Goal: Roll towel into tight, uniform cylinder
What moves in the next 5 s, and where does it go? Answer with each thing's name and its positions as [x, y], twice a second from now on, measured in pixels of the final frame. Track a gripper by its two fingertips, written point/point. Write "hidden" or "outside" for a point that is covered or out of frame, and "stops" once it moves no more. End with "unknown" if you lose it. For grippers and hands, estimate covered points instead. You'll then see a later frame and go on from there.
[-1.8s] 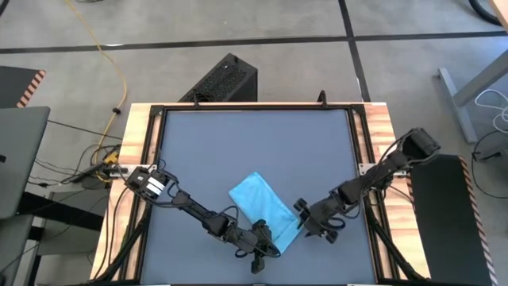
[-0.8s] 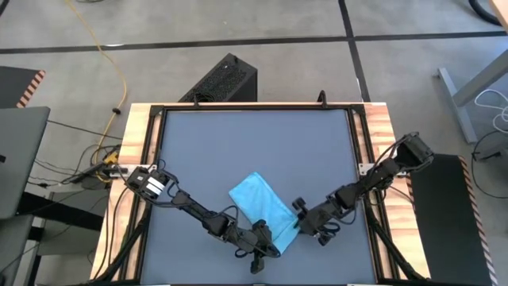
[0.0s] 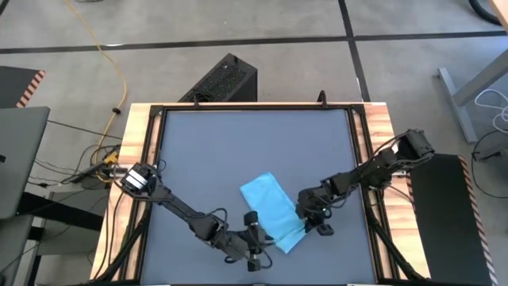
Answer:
robot's right gripper: [305, 233]/[305, 232] [302, 230]/[301, 229] [297, 223]/[297, 222] [296, 221]/[296, 220] [297, 221]/[296, 217] [291, 215]/[289, 211] [284, 208]/[284, 204] [284, 209]/[284, 205] [285, 205]/[284, 201] [285, 205]/[284, 200] [288, 210]/[287, 205]

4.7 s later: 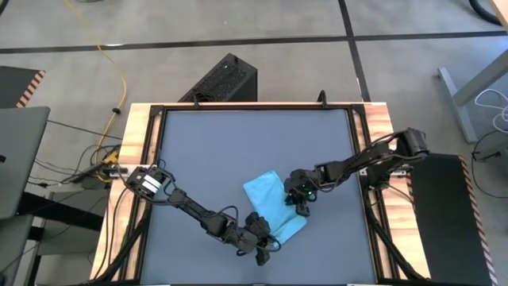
robot's left gripper: [276, 240]/[276, 240] [276, 241]/[276, 241] [277, 241]/[277, 241] [277, 241]/[277, 241] [277, 241]/[277, 242] [278, 234]/[279, 240] [278, 232]/[279, 238] [277, 225]/[279, 231] [271, 227]/[272, 232] [280, 217]/[281, 223] [279, 212]/[280, 217]
robot's right gripper: [285, 204]/[285, 200] [298, 224]/[295, 219] [303, 233]/[299, 228] [302, 234]/[297, 227] [298, 229]/[296, 226] [304, 232]/[304, 232] [302, 226]/[301, 225] [298, 219]/[298, 219] [297, 212]/[297, 212] stops

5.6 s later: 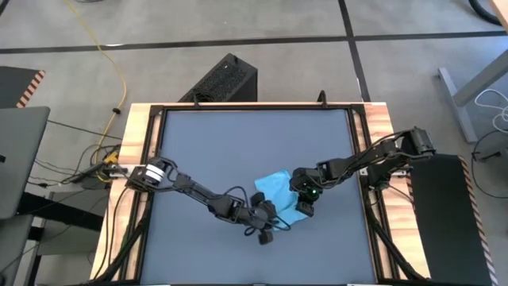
light blue towel: [281, 199] [283, 200] [282, 203] [280, 204] [280, 204] [279, 205] [277, 210] [281, 212] [279, 211] stops
robot's left gripper: [276, 217]/[277, 221] [275, 222]/[276, 223] [274, 227]/[274, 227] [273, 229]/[273, 229] [275, 229]/[275, 229] [275, 230]/[275, 230] [273, 236]/[273, 236] [271, 232]/[271, 235] [276, 218]/[278, 222] [281, 226]/[283, 229] [272, 230]/[273, 233]
robot's right gripper: [296, 209]/[296, 208] [299, 205]/[299, 203] [301, 199]/[301, 197] [309, 216]/[307, 213] [310, 227]/[305, 219] [305, 224]/[299, 216] [301, 222]/[301, 221] [302, 225]/[301, 225] [299, 221]/[299, 220] stops

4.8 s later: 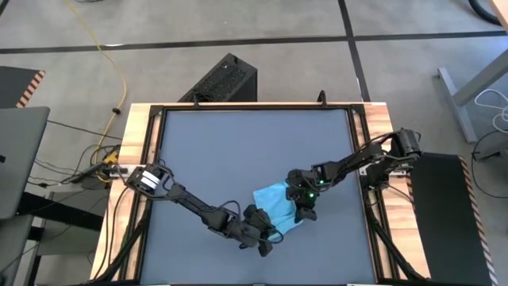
robot's left gripper: [276, 228]/[277, 231] [272, 232]/[273, 235] [279, 225]/[280, 229] [288, 220]/[289, 223] [283, 219]/[283, 221] [281, 220]/[281, 220] [281, 219]/[281, 219] [282, 217]/[282, 217] [282, 216]/[282, 216] [280, 222]/[280, 222] [281, 218]/[281, 218]
robot's right gripper: [296, 220]/[296, 220] [298, 218]/[298, 218] [298, 217]/[298, 217] [297, 215]/[297, 215] [293, 214]/[294, 212] [295, 215]/[297, 212] [300, 208]/[300, 204] [301, 219]/[298, 212] [298, 223]/[294, 213] [298, 219]/[298, 218] [299, 216]/[299, 215]

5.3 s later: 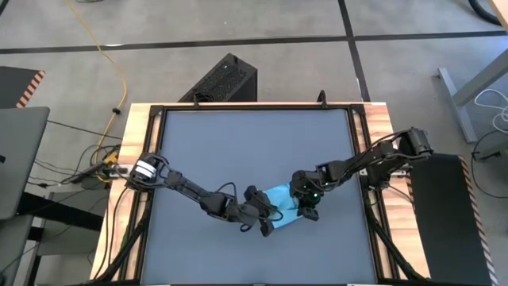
robot's left gripper: [278, 209]/[278, 209] [276, 213]/[276, 213] [265, 221]/[265, 221] [277, 208]/[277, 208] [279, 218]/[279, 218] [275, 221]/[275, 221] [275, 221]/[275, 221] [276, 221]/[276, 221] [277, 221]/[277, 221] [278, 222]/[278, 222] [273, 214]/[273, 214]
robot's right gripper: [299, 214]/[299, 213] [298, 214]/[298, 213] [294, 210]/[294, 209] [295, 210]/[295, 209] [295, 210]/[295, 209] [292, 211]/[294, 208] [295, 204]/[297, 200] [303, 214]/[300, 206] [298, 217]/[295, 209] [292, 214]/[289, 206] [294, 214]/[294, 213]

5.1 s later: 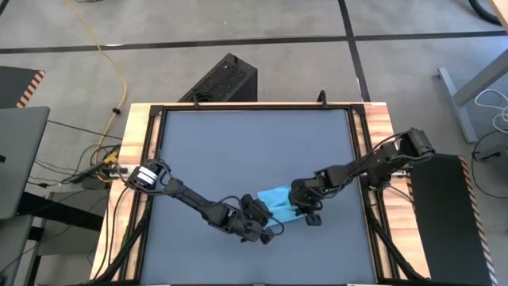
robot's left gripper: [273, 214]/[273, 214] [271, 215]/[271, 215] [271, 216]/[271, 216] [269, 216]/[269, 216] [269, 214]/[269, 214] [270, 198]/[270, 198] [276, 209]/[278, 218] [265, 210]/[268, 217] [270, 217]/[270, 217] [275, 221]/[275, 221] [280, 222]/[280, 222]
robot's right gripper: [295, 215]/[295, 214] [296, 209]/[296, 208] [297, 207]/[297, 206] [294, 204]/[294, 204] [289, 197]/[289, 197] [289, 199]/[290, 199] [289, 199]/[290, 199] [289, 200]/[289, 199] [292, 194]/[293, 193] [300, 193]/[300, 191] [301, 208]/[300, 205]

